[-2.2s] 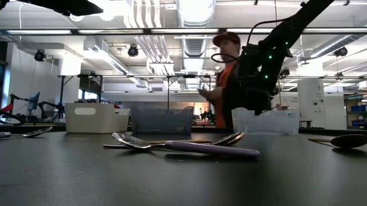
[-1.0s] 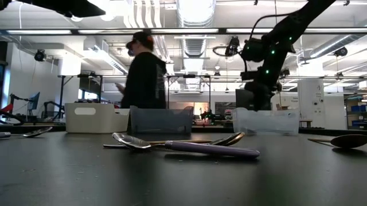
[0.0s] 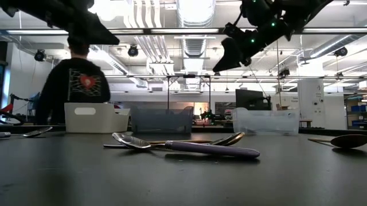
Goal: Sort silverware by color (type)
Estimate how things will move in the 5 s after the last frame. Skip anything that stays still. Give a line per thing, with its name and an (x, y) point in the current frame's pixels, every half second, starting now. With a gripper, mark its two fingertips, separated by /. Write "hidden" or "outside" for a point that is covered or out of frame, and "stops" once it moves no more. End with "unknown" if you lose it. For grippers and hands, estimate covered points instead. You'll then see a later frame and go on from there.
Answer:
left gripper: (119, 41)/(118, 43) (77, 60)/(76, 62) (34, 79)/(34, 82) (0, 98)/(0, 101) (0, 113)/(0, 114) (0, 120)/(0, 121) (0, 130)/(1, 129) (0, 138)/(6, 136) (0, 141)/(7, 138) (1, 140)/(7, 138) (5, 133)/(10, 132)
right gripper: (213, 70)/(214, 72) (210, 63)/(212, 64) (208, 56)/(209, 57) (206, 42)/(207, 43) (206, 35)/(207, 37) stops

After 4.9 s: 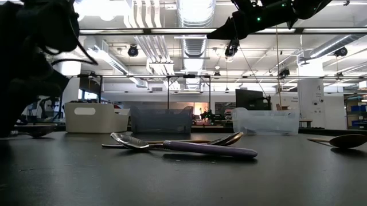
purple-handled silver spoon: (21, 133) (26, 132) (29, 133) (29, 134) (30, 136) (30, 136) (32, 131) (50, 108) (74, 99) (99, 90) (104, 99)
left gripper: (3, 137)/(8, 135) (14, 118)/(19, 117) (21, 117)/(27, 116) (24, 126)/(32, 125) (28, 135)/(37, 133) (32, 140)/(39, 138) (39, 135)/(44, 133) (61, 111)/(64, 110) (84, 101)/(87, 100) (108, 91)/(110, 90) (111, 100)/(114, 100)
right gripper: (206, 37)/(207, 38) (207, 38)/(208, 39) (207, 39)/(208, 40) (207, 39)/(208, 40) (208, 40)/(209, 41) (208, 40)/(209, 41) (208, 40)/(209, 41) (208, 40)/(209, 41) (208, 41)/(209, 42) (208, 42)/(209, 43) (209, 44)/(210, 45)

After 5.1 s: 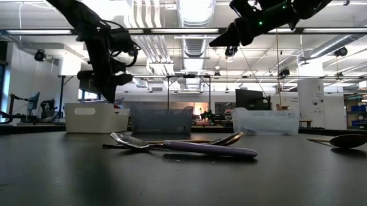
purple-handled silver spoon: (104, 102) (95, 110) (95, 111) (91, 116) (91, 116) (91, 118) (92, 125) (93, 128) (93, 128) hidden hidden
left gripper: (111, 103)/(114, 102) (103, 112)/(105, 111) (102, 112)/(104, 112) (97, 116)/(99, 116) (97, 117)/(99, 116) (96, 118)/(99, 118) (95, 126)/(97, 126) (96, 128)/(98, 128) (95, 128)/(99, 128) stops

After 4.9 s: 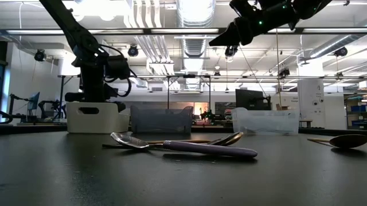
left gripper: (93, 128)/(101, 127) (104, 109)/(110, 108) (118, 87)/(122, 86) (131, 66)/(133, 64) (116, 40)/(115, 38) (110, 35)/(109, 34) stops
right gripper: (209, 43)/(210, 45) (208, 42)/(209, 43) (207, 39)/(208, 41) (206, 37)/(208, 39) (194, 38)/(196, 42) (178, 31)/(179, 37) (207, 71)/(210, 76) (256, 92)/(260, 94) (288, 98)/(292, 99) (309, 102)/(315, 103) (317, 110)/(326, 111)

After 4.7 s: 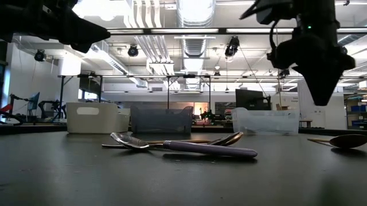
gold spoon: (339, 141) (339, 141) (339, 141) (342, 141) (346, 141) (346, 141) (330, 137) (264, 102) (213, 68) (174, 45) (156, 56)
left gripper: (110, 35)/(109, 34) (110, 35)/(109, 34) (110, 35)/(109, 34) (110, 35)/(109, 34) (110, 35)/(109, 34) (110, 35)/(109, 34) (111, 32)/(109, 31) (113, 26)/(112, 23) (118, 19)/(116, 17) (121, 15)/(120, 14) (118, 22)/(117, 20)
right gripper: (318, 105)/(324, 105) (316, 113)/(327, 114) (314, 121)/(331, 123) (317, 128)/(331, 130) (321, 135)/(329, 136) (320, 140)/(325, 140) (301, 134)/(305, 134) (241, 92)/(244, 94) (199, 58)/(201, 60) (166, 35)/(168, 38) (150, 47)/(152, 49)

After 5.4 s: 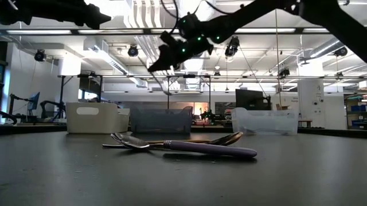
gold spoon: (154, 77) (158, 106) (159, 112) (159, 117) (159, 117) (159, 117) (159, 127) stops
left gripper: (111, 19)/(110, 18) (111, 19)/(110, 18) (111, 19)/(110, 18) (111, 19)/(110, 18) (111, 19)/(110, 18) (111, 19)/(110, 18) (111, 19)/(110, 18) (112, 19)/(111, 18) (128, 16)/(127, 15) (143, 23)/(142, 21) (154, 37)/(154, 34)
right gripper: (148, 70)/(150, 72) (151, 102)/(153, 104) (152, 108)/(153, 109) (152, 113)/(154, 114) (152, 113)/(154, 114) (150, 113)/(154, 114) (150, 109)/(152, 111) (154, 79)/(157, 81) (160, 43)/(162, 45) (172, 26)/(174, 29) (187, 23)/(189, 27)

